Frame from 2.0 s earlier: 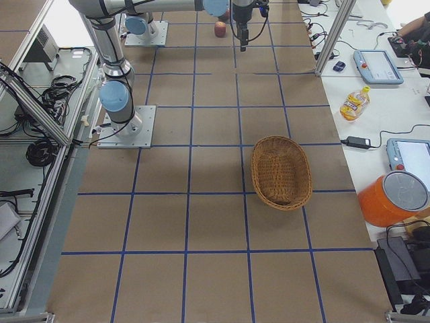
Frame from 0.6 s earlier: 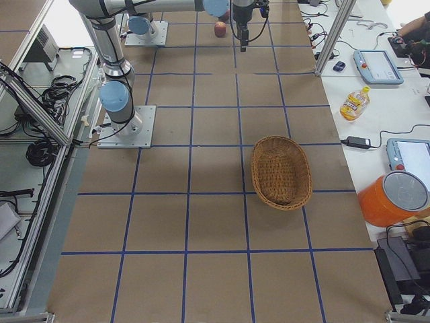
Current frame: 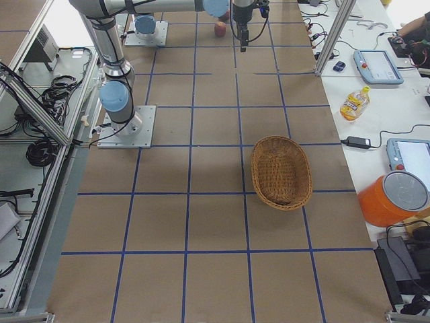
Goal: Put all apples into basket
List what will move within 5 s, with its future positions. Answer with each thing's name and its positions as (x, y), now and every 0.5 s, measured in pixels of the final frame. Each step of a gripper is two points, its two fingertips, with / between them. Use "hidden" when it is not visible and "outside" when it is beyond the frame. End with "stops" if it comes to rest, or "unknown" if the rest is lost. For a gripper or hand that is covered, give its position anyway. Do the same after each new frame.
red-yellow apple: (220, 29) (221, 29) (223, 29) (225, 31) (227, 48) (230, 62) (230, 65) (231, 68) (231, 70) (232, 70) (236, 74)
robot's left gripper: (223, 9)/(222, 16) (220, 21)/(218, 28) (219, 24)/(218, 30) (224, 27)/(223, 32) (227, 48)/(227, 54) (226, 57)/(227, 65) (234, 32)/(234, 38) (234, 5)/(231, 11) outside/(222, 5) (225, 7)/(222, 12) (227, 11)/(225, 15)
robot's right gripper: (240, 38)/(243, 51) (240, 38)/(243, 51) (240, 38)/(243, 51) (240, 38)/(243, 51) (239, 38)/(242, 51) (238, 38)/(241, 51) (237, 39)/(239, 52) (240, 48)/(240, 60) (237, 58)/(237, 69) (231, 64)/(232, 75) (234, 67)/(235, 76)

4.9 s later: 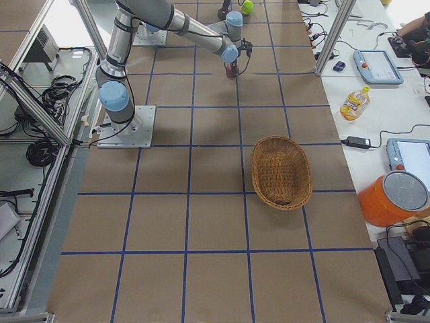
red-yellow apple: (232, 70) (247, 82) (259, 107) (270, 133) (282, 151) (293, 165) (290, 163) (287, 161) stops
dark red apple: (224, 14) (227, 12) (228, 32) (228, 57) (228, 65) (229, 69) (229, 69) (229, 69) (229, 69) (229, 68) (240, 82)
robot's left gripper: (226, 12)/(223, 16) (229, 9)/(227, 14) (230, 27)/(230, 33) (228, 53)/(231, 60) (230, 61)/(234, 68) (237, 38)/(239, 46) (239, 12)/(239, 19) outside/(238, 4) outside/(243, 2) (247, 4)/(243, 9) (248, 6)/(244, 10)
robot's right gripper: (233, 66)/(233, 76) (246, 76)/(246, 85) (265, 116)/(266, 128) (272, 132)/(273, 146) (277, 131)/(278, 147) (270, 113)/(273, 129) (254, 69)/(254, 82) (236, 53)/(235, 64) (227, 58)/(232, 69) (228, 63)/(233, 73) (235, 63)/(239, 73)

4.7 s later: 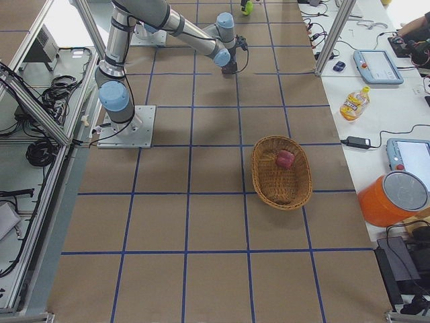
dark red apple: (229, 68) (248, 92) (266, 117) (278, 143) (287, 169) (292, 185) (292, 189) stops
green apple: (247, 7) (245, 16) (243, 24) (241, 40) (239, 59) (238, 70) (238, 70) (239, 70) (239, 70) (241, 68) (244, 65)
robot's left gripper: (248, 5)/(243, 10) (246, 7)/(243, 11) (242, 18)/(241, 23) (239, 44)/(241, 50) (237, 65)/(241, 72) (240, 50)/(244, 58) (243, 13)/(243, 21) outside/(241, 0) stops
robot's right gripper: (230, 64)/(234, 72) (247, 69)/(249, 79) (270, 106)/(271, 119) (289, 153)/(294, 167) (288, 162)/(294, 179) (278, 131)/(283, 148) (261, 84)/(264, 99) (244, 63)/(244, 75) (240, 58)/(241, 70) (235, 65)/(237, 76) (239, 65)/(241, 75)

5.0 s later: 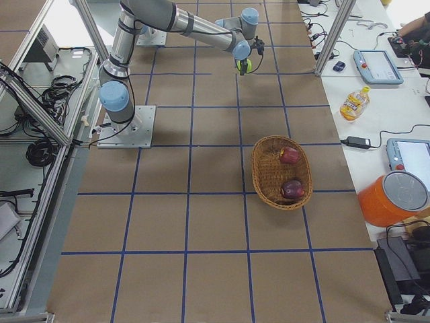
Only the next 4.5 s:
green apple: (244, 65) (263, 101) (283, 136) (281, 163) (276, 166) (271, 165) (266, 164) stops
robot's right gripper: (239, 65)/(241, 75) (264, 84)/(263, 95) (277, 132)/(279, 146) (275, 157)/(279, 171) (273, 152)/(278, 170) (271, 93)/(276, 111) (252, 44)/(250, 60) (241, 41)/(239, 53) (241, 42)/(242, 55) (238, 43)/(238, 57)

